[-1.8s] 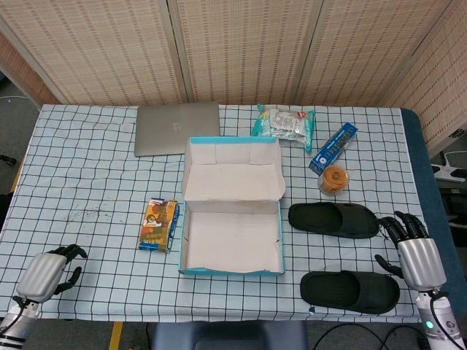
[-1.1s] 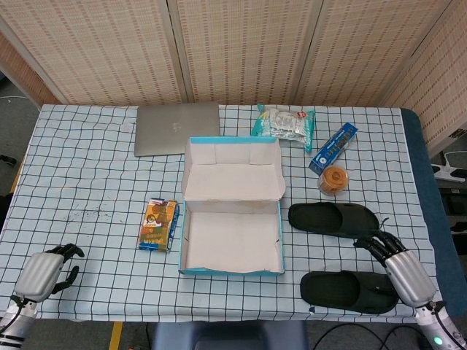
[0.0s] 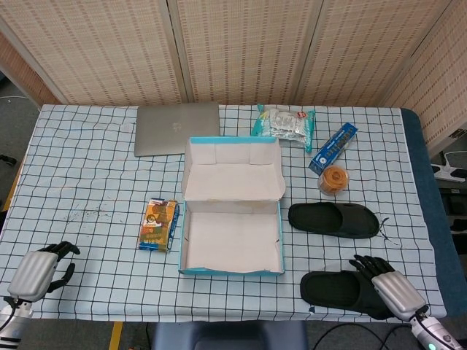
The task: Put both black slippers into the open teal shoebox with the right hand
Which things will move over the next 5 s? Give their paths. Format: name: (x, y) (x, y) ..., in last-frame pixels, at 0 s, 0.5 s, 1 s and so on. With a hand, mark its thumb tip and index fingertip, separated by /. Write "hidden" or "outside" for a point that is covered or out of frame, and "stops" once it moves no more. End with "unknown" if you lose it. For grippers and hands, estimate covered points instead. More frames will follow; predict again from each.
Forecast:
black slipper: (350, 292) (350, 292) (348, 289) (350, 282) (333, 273) (300, 258) (231, 257) (221, 250) (229, 244) stops
right robot hand: (371, 315)/(349, 261) (366, 315)/(346, 265) (363, 306)/(346, 267) (366, 300)/(351, 260) (353, 294)/(336, 250) (321, 278)/(300, 235) (251, 269)/(230, 232) (240, 262)/(221, 226) (246, 257)/(229, 222) (248, 258)/(226, 218) (250, 254)/(222, 217)

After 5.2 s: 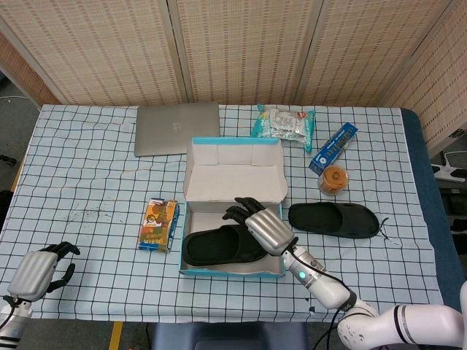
black slipper: (228, 244) (228, 244) (228, 244) (228, 244) (228, 244) (228, 244) (228, 244) (228, 244) (231, 245) (239, 245) (241, 244)
black slipper: (334, 219) (334, 219) (334, 219) (334, 219) (334, 220) (336, 217) (333, 207) (254, 219) (230, 219) (229, 218) (233, 217)
teal shoebox: (234, 209) (234, 209) (234, 209) (234, 209) (234, 209) (234, 209) (234, 209) (234, 209) (237, 206) (244, 203) (245, 202)
right robot hand: (252, 251)/(223, 217) (307, 238)/(294, 204) (344, 249)/(334, 207) (348, 246)/(337, 206) (345, 243)/(335, 204) (348, 237)/(337, 203) (346, 235)/(336, 195) (277, 243)/(258, 206) (250, 240)/(231, 205) (244, 237)/(227, 205) (248, 236)/(233, 205)

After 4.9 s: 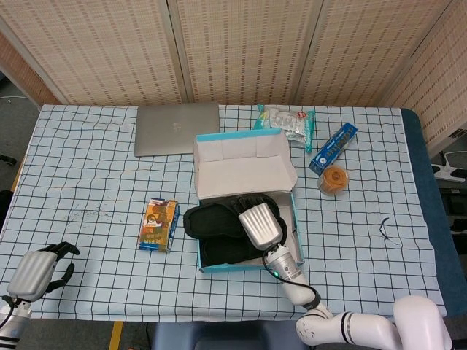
black slipper: (243, 244) (232, 243) (252, 246) (252, 245) (236, 259) (233, 261) (233, 261) (234, 261) (239, 258) (243, 254) (243, 254)
black slipper: (232, 217) (236, 217) (254, 219) (253, 220) (236, 229) (233, 230) (233, 231) (234, 231) (239, 228) (243, 225) (244, 224)
teal shoebox: (247, 202) (237, 200) (253, 202) (253, 201) (235, 212) (232, 214) (232, 214) (233, 213) (236, 210) (241, 208) (242, 208)
right robot hand: (247, 236)/(231, 205) (252, 236)/(239, 205) (263, 238)/(250, 208) (262, 238)/(248, 208) (256, 243)/(236, 213) (261, 247)/(243, 214) (239, 250)/(227, 222) (223, 251)/(214, 228) (227, 250)/(217, 225) (228, 247)/(218, 225) (266, 252)/(251, 226)

